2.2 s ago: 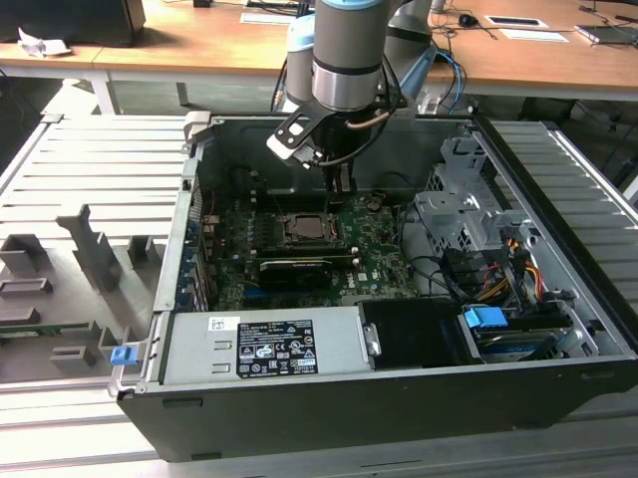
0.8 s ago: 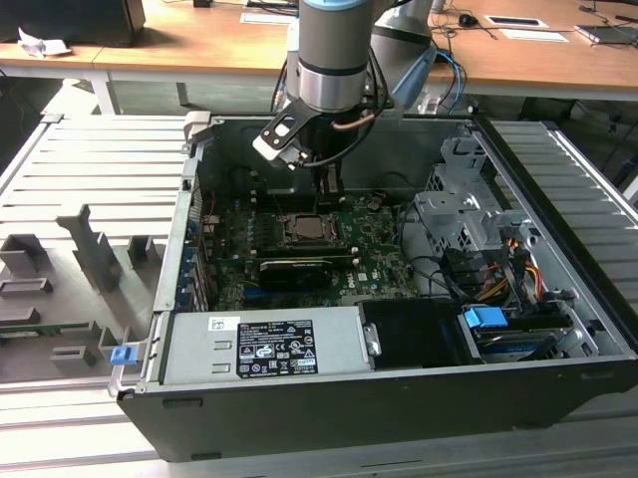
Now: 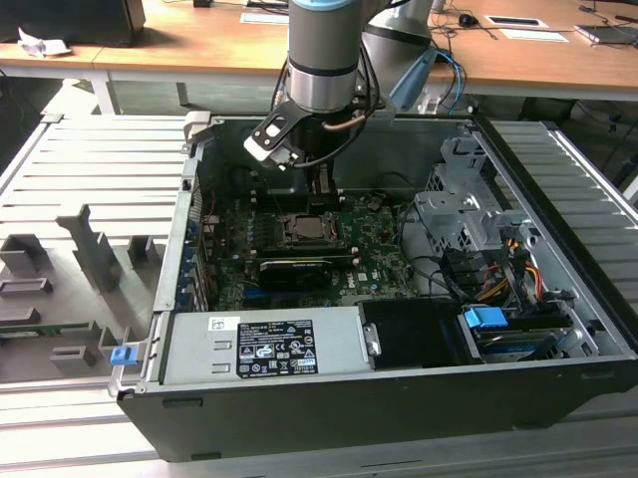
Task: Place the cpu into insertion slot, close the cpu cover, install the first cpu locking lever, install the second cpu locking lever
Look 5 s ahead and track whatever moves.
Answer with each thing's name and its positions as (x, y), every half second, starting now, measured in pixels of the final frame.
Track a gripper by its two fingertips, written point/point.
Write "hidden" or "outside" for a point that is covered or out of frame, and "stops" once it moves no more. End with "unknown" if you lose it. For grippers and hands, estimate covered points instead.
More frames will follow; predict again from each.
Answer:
metal cpu socket cover: (319, 218) (316, 221) (314, 224) (311, 227) stops
gripper: (316, 216)/(316, 216) (311, 215)/(311, 215) (312, 208)/(312, 207) (313, 195)/(313, 195) stops

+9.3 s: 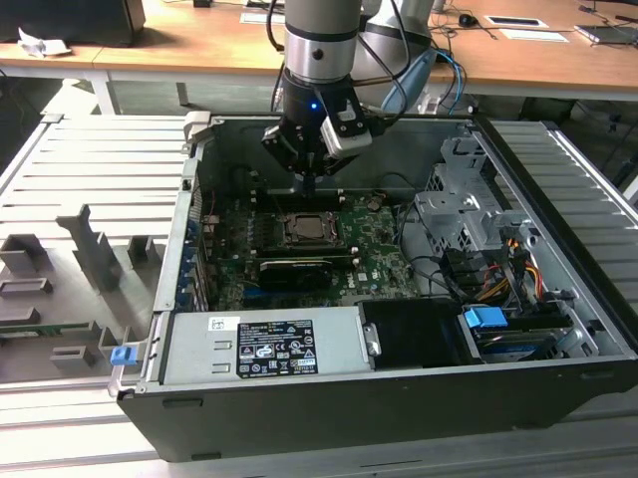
gripper: (309, 197)/(308, 197) (306, 197)/(305, 197) (306, 197)/(305, 197) (304, 197)/(304, 197) (299, 197)/(298, 197) (298, 197)/(298, 197) (295, 197)/(295, 197) (287, 198)/(286, 198) (283, 198)/(283, 198) stops

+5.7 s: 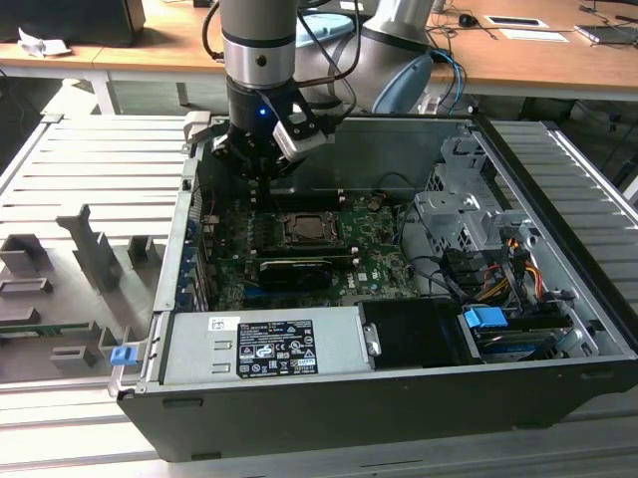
gripper: (264, 202)/(264, 202) (260, 200)/(260, 200) (259, 196)/(258, 196) (259, 194)/(258, 194) (262, 193)/(261, 193) (266, 193)/(265, 193) (268, 193)/(268, 193) (270, 193)/(269, 193) stops

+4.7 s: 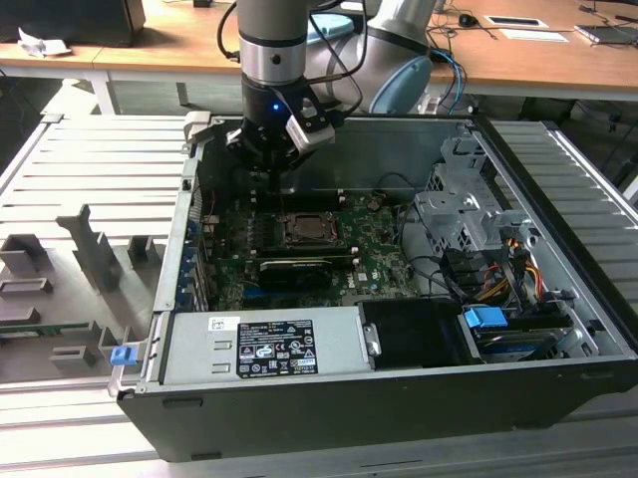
thin metal cpu locking lever: (282, 201) (283, 201) (283, 201) (284, 201) (290, 202) (296, 203) (299, 203) (301, 204) stops

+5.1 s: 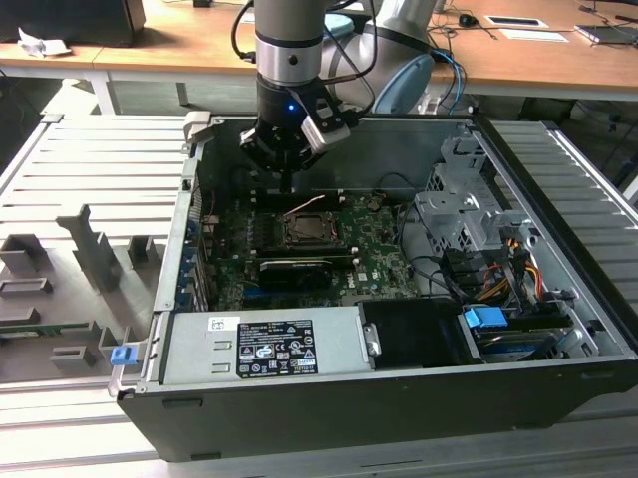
gripper: (285, 193)/(285, 193) (286, 193)/(286, 193) (287, 193)/(286, 193) (288, 193)/(287, 193) (288, 193)/(288, 193) (291, 194)/(290, 194) (295, 195)/(294, 195) (296, 196)/(295, 196) stops

